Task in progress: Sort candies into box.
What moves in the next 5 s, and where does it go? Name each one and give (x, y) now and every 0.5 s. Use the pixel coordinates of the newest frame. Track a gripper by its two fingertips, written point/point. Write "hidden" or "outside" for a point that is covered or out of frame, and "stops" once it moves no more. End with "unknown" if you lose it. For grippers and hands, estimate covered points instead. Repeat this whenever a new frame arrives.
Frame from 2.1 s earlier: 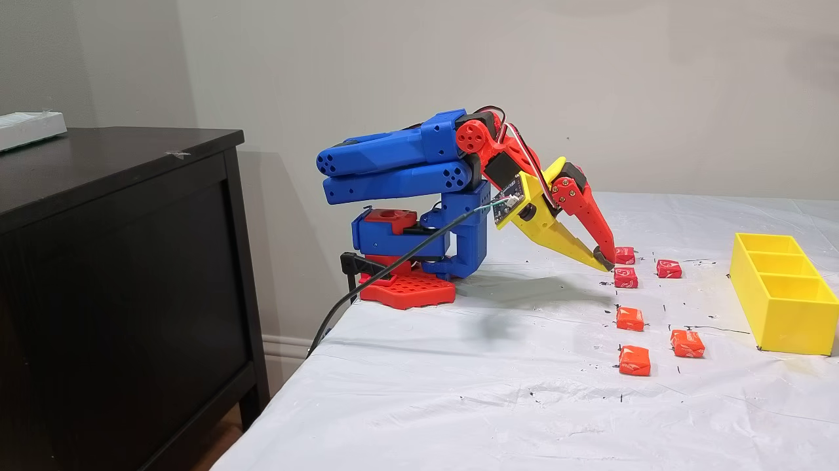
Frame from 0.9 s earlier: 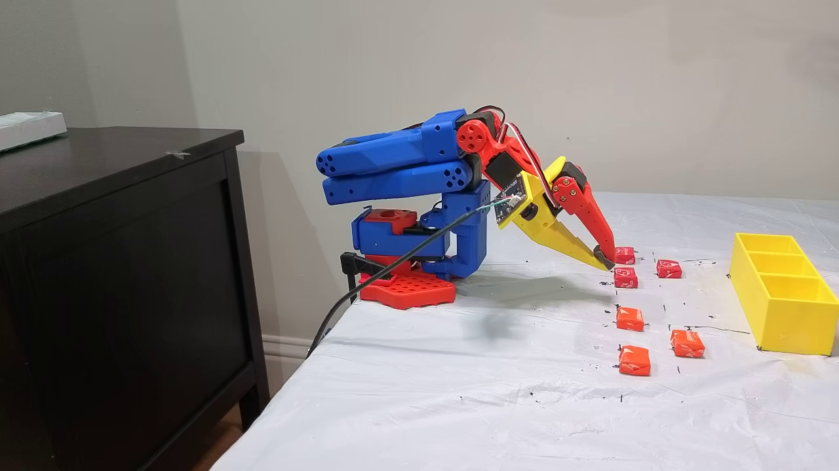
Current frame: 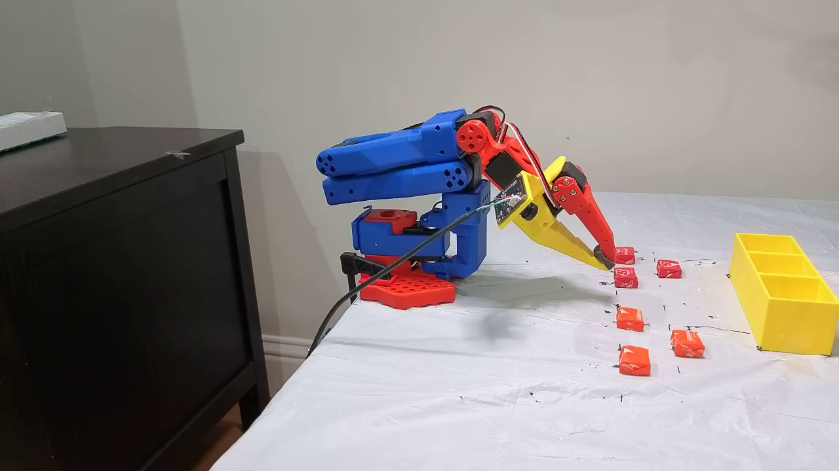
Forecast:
yellow and red gripper: (607, 270)/(613, 267) (607, 270)/(613, 267) (608, 268)/(615, 264) (590, 254)/(597, 252) (598, 209)/(606, 208) (596, 204)/(604, 203) (593, 220)/(621, 217) (596, 231)/(642, 225) (601, 240)/(658, 234) (602, 249)/(663, 240) (607, 258)/(662, 251)

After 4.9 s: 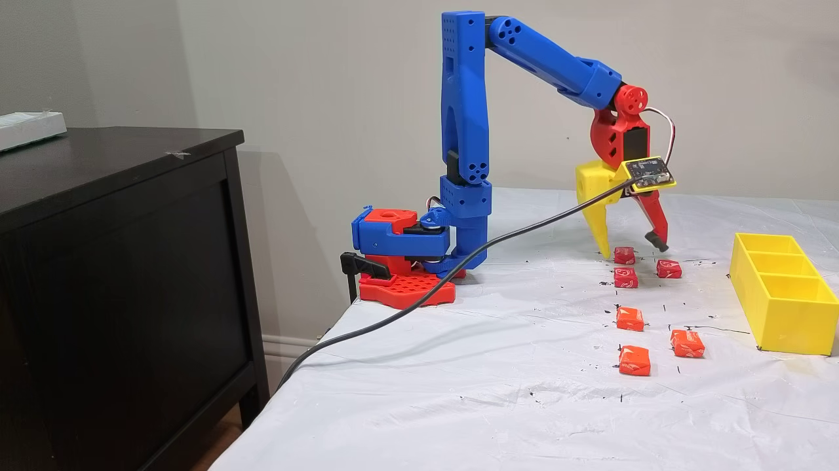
pink wrapped candy: (624, 255) (624, 255) (620, 255) (692, 195) (744, 206) (759, 222) (759, 225) hidden hidden hidden hidden
yellow and red gripper: (607, 258)/(663, 250) (606, 259)/(658, 255) (606, 259)/(629, 254) (682, 204)/(705, 195) (733, 214)/(758, 205) (748, 228)/(775, 221) (745, 232)/(779, 223) (736, 234)/(784, 220) (703, 231)/(752, 221) (669, 229)/(720, 221) (658, 248)/(712, 243)

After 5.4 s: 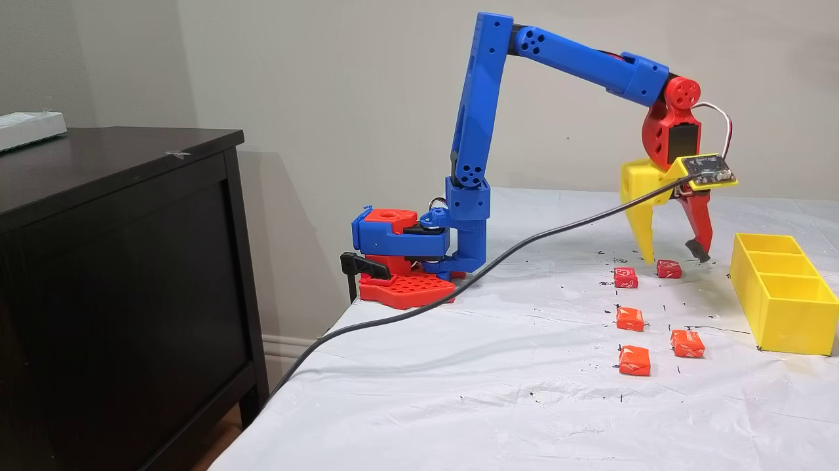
pink wrapped candy: (669, 268) (669, 268) (661, 267) (724, 220) (770, 220) hidden hidden hidden hidden hidden hidden
yellow and red gripper: (650, 263)/(705, 260) (646, 275)/(697, 273) (645, 274)/(676, 271) (713, 232)/(740, 223) (759, 232)/(788, 223) (755, 245)/(794, 239) (752, 247)/(801, 240) (721, 231)/(748, 227) (643, 236)/(660, 235) (599, 255)/(651, 256) (605, 264)/(666, 259)

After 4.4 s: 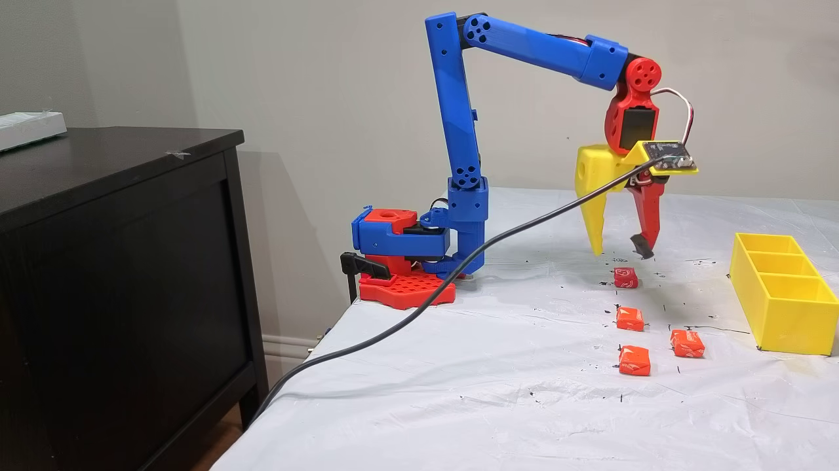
pink wrapped candy: (625, 277) (625, 277) (625, 277) (634, 268) (655, 243) (676, 219) (712, 220) (759, 237) (781, 251) (788, 275) hidden
yellow and red gripper: (598, 254)/(648, 256) (606, 262)/(666, 256) (604, 275)/(665, 270) (613, 274)/(670, 268) (638, 253)/(682, 245) (663, 231)/(694, 221) (700, 233)/(728, 223) (745, 250)/(776, 241) (765, 266)/(800, 257) (772, 274)/(815, 265) (771, 274)/(828, 265)

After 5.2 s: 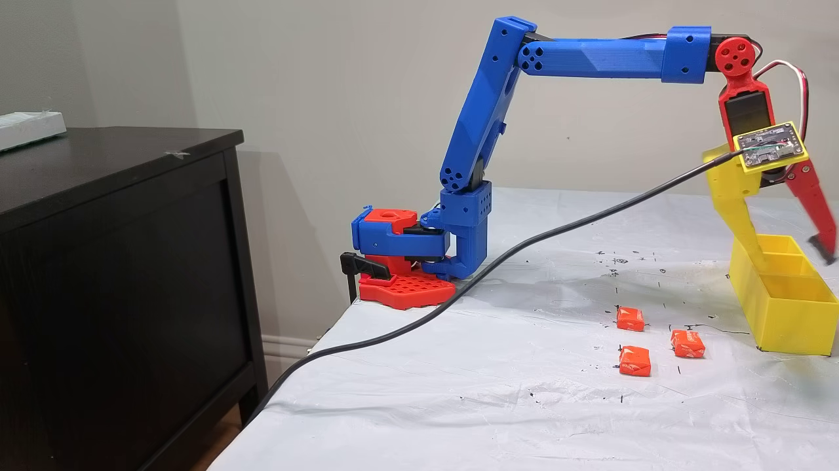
orange wrapped candy: (629, 318) (629, 318) (629, 318) (629, 318) (629, 318) (629, 318) (630, 315) (633, 299) (700, 222) (743, 200) (762, 217)
yellow and red gripper: (767, 273)/(831, 263) (701, 270)/(720, 267) (619, 284)/(637, 285) (616, 289)/(671, 289) (603, 305)/(673, 307) (602, 315)/(671, 318) (609, 321)/(659, 324) (617, 307)/(651, 304) (687, 233)/(716, 223) (730, 212)/(760, 200) (750, 227)/(779, 217)

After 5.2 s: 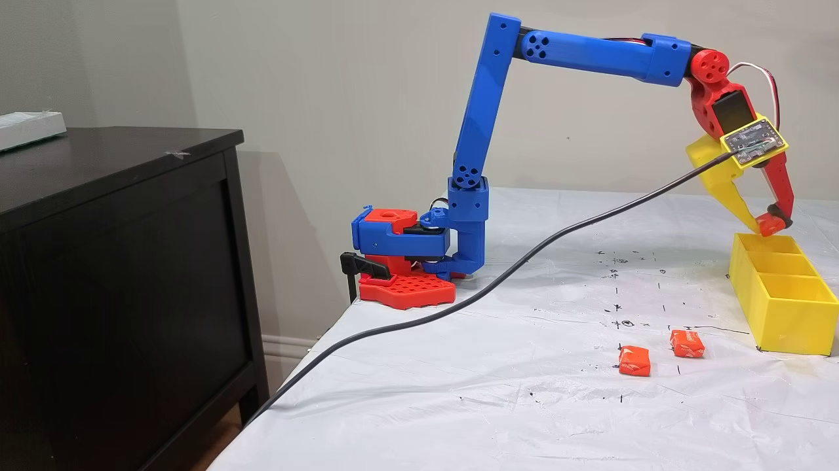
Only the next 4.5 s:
yellow and red gripper: (758, 233)/(787, 224) (746, 232)/(803, 213) (734, 233)/(761, 228) (685, 242)/(695, 240) (655, 279)/(667, 278) (651, 303)/(710, 303) (656, 321)/(728, 321) (660, 338)/(732, 339) (662, 350)/(726, 353) (666, 351)/(708, 351)

